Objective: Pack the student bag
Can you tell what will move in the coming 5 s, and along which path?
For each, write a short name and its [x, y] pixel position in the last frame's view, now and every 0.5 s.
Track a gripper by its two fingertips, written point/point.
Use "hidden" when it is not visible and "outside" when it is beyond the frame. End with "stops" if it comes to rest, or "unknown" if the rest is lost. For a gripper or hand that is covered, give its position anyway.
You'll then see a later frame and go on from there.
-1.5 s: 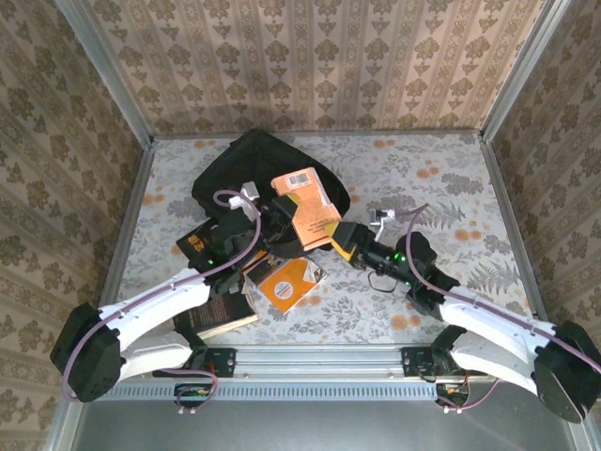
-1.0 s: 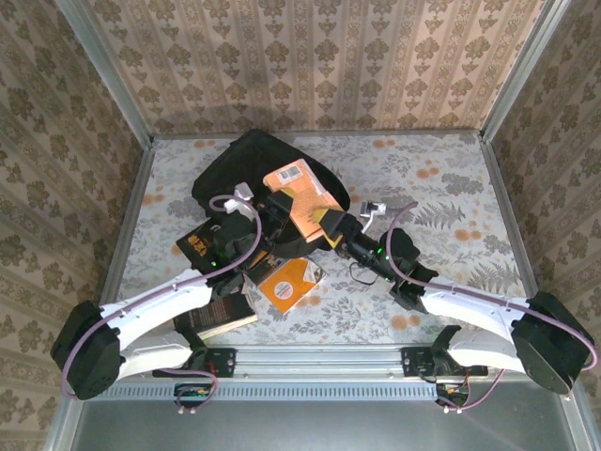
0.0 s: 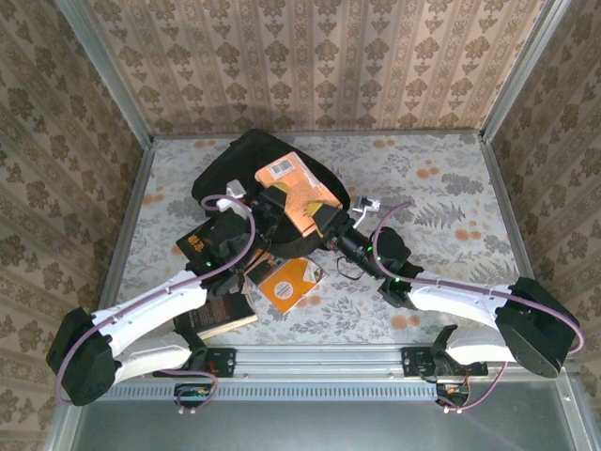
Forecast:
black backpack: [270, 193] [270, 193] [270, 193] [270, 193] [270, 193] [271, 194] [272, 196] [273, 199] [272, 199] [272, 198] [282, 188]
peach paperback book: [298, 194] [333, 204] [369, 215] [397, 226] [399, 238] [384, 239] [358, 230] [333, 222] [302, 209] [275, 192] hidden
left gripper: [285, 185]/[284, 192] [304, 195]/[299, 202] [322, 206]/[314, 213] [336, 215]/[327, 222] [335, 218]/[328, 224] [322, 211]/[317, 216] [301, 199]/[296, 203] [279, 187]/[276, 189] [274, 185]/[271, 187] [279, 180]/[276, 182] [294, 173]/[291, 175]
right gripper: [307, 206]/[311, 212] [340, 218]/[342, 224] [373, 229]/[374, 236] [400, 240]/[400, 248] [402, 249]/[403, 255] [390, 246]/[391, 253] [368, 236]/[369, 243] [346, 226]/[348, 233] [319, 208]/[321, 215] [283, 188]/[285, 195] [287, 170]/[288, 183]

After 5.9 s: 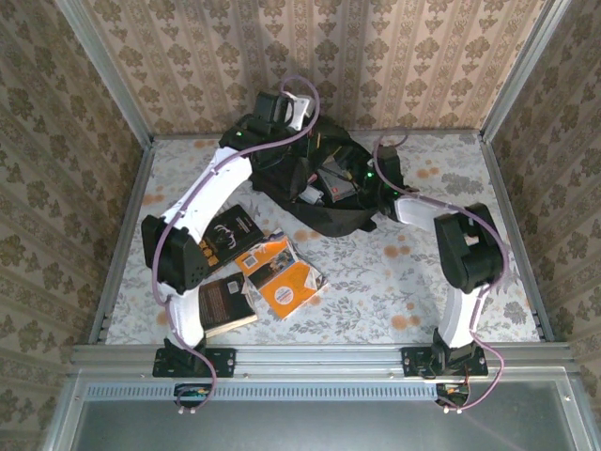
bright orange book with white circle: [281, 274] [281, 274] [281, 274] [281, 274] [281, 274] [282, 274] [279, 270] [277, 267] [284, 249] [284, 236] [281, 226]
left gripper: [316, 155]/[308, 160] [326, 167]/[315, 183] [287, 205]/[284, 223] [260, 270]/[256, 283] [255, 279]/[248, 292] [248, 287]/[241, 296] [251, 282]/[245, 292] [253, 279]/[246, 291] [263, 261]/[260, 274] [267, 241]/[265, 253] [270, 223]/[267, 233]
right gripper: [346, 160]/[346, 177] [356, 191]/[354, 207] [322, 241]/[324, 257] [289, 248]/[293, 264] [285, 250]/[291, 264] [285, 248]/[290, 263] [286, 247]/[293, 262] [287, 244]/[294, 258] [299, 231]/[304, 244] [309, 226]/[317, 240] [318, 222]/[329, 240]

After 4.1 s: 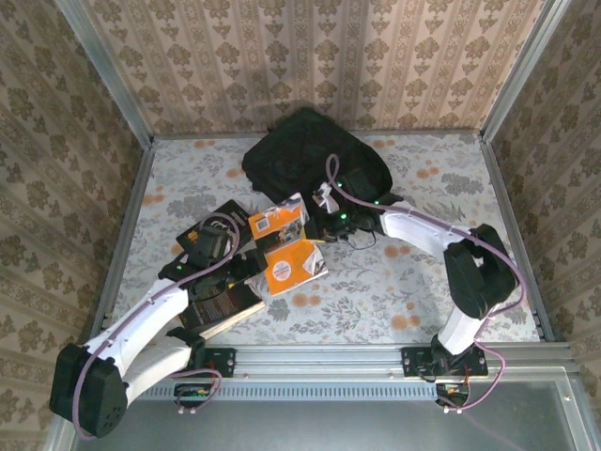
bright orange book with white circle: [286, 244] [283, 234] [280, 224] [278, 213] [279, 202] [283, 194] [292, 194] [340, 198] [416, 212] [440, 215] [427, 217]
left gripper: [266, 256]/[263, 270] [268, 238]/[265, 249] [270, 219]/[267, 229] [272, 203]/[269, 212] [273, 192]/[271, 199] [275, 186]/[274, 194] [278, 188]/[278, 199] [307, 187]/[308, 204] [364, 196]/[353, 210] [370, 212]/[361, 220] [349, 207]/[344, 211]
right gripper: [302, 228]/[307, 241] [311, 225]/[319, 240] [320, 222]/[331, 240] [319, 217]/[331, 240] [303, 211]/[314, 240] [298, 205]/[307, 233] [311, 202]/[316, 216] [354, 208]/[358, 216] [414, 230]/[417, 236] [434, 234]/[437, 240] [427, 232]/[431, 238]

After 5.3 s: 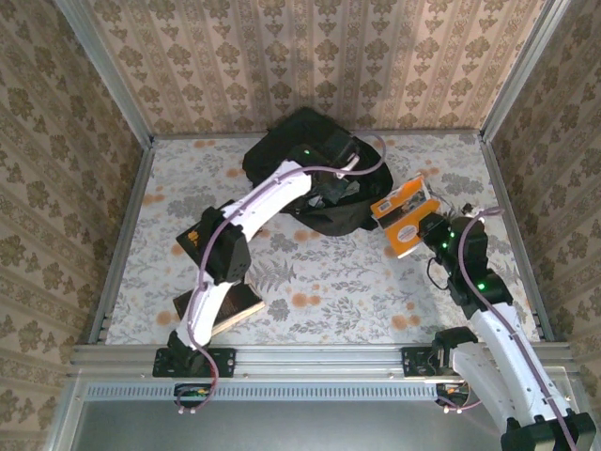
black backpack: [318, 172] [321, 189] [321, 193] [321, 194] stops
bright orange book with white circle: [407, 215] [375, 208] [364, 218] [355, 215] [341, 199] [313, 191] hidden hidden hidden hidden hidden
left gripper: [334, 193]/[331, 195] [323, 183]/[319, 186] [320, 182]/[316, 185] [321, 184]/[317, 187] [321, 185]/[317, 188] [322, 184]/[318, 187] [324, 179]/[319, 182] [326, 177]/[317, 181] [325, 179]/[319, 198] [258, 227]/[256, 244] [256, 256]/[252, 270]
right gripper: [417, 224]/[420, 230] [398, 210]/[401, 218] [391, 220]/[394, 226] [380, 216]/[383, 223] [364, 196]/[367, 204] [334, 187]/[337, 195] [325, 182]/[327, 195] [362, 202]/[362, 219] [375, 210]/[377, 230] [316, 228]/[322, 246] [298, 248]/[304, 265]

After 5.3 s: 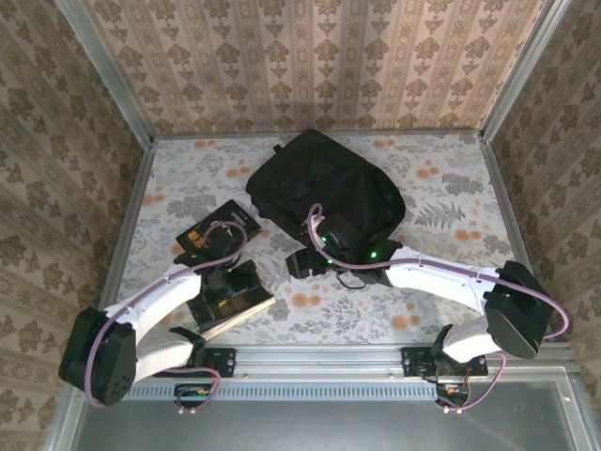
thick dark brown book: [227, 301] [248, 294] [253, 293] [249, 295] [247, 295] [250, 296] [266, 286] [289, 269] [296, 276] [297, 265] [293, 212]
left gripper: [255, 273]/[249, 286] [262, 268]/[257, 281] [245, 290]/[239, 301] [238, 299]/[231, 309] [236, 300]/[230, 309] [240, 297]/[234, 307] [256, 282]/[246, 289] [276, 259]/[261, 261] [297, 280]/[283, 263] [296, 262]/[289, 259] [287, 213]/[281, 223]
right gripper: [287, 259]/[293, 276] [287, 261]/[293, 278] [274, 268]/[281, 286] [274, 269]/[280, 287] [272, 270]/[275, 284] [270, 274]/[272, 284] [287, 268]/[289, 270] [311, 258]/[316, 245] [321, 270]/[322, 255] [320, 261]/[329, 242] [322, 238]/[338, 225]

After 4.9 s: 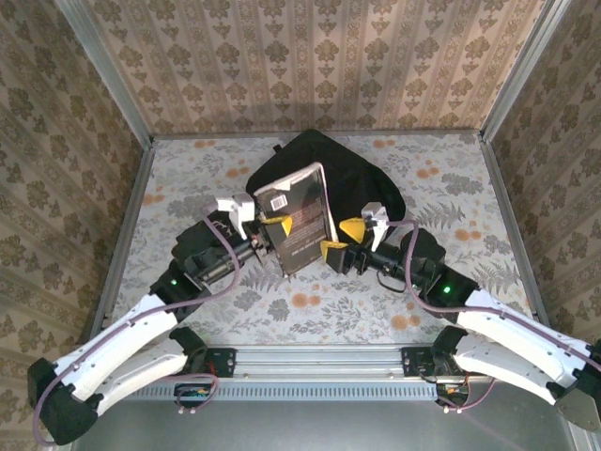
black backpack: [326, 195] [326, 195] [326, 195] [326, 195] [326, 195] [326, 195] [326, 195] [326, 195] [326, 199] [324, 207] [325, 208]
thick dark brown book: [296, 219] [284, 182] [288, 182] [323, 187] [366, 194] [410, 199] [443, 198] [439, 199] [416, 210] [368, 230] [355, 220]
left gripper: [290, 221]/[284, 230] [274, 184]/[272, 193] [277, 182]/[275, 191] [298, 189]/[292, 201] [323, 198]/[314, 213] [350, 214]/[338, 231] [372, 252]/[362, 263] [359, 240]/[354, 245] [325, 206]/[321, 210] [303, 199]/[299, 202] [306, 200]/[302, 204]
right gripper: [321, 244]/[340, 224] [327, 215]/[332, 229] [314, 203]/[318, 214] [343, 207]/[347, 215] [382, 215]/[387, 220] [420, 218]/[426, 222] [448, 209]/[455, 213] [449, 214]/[455, 217] [426, 224]/[432, 228] [383, 235]/[389, 242] [371, 227]/[376, 236]

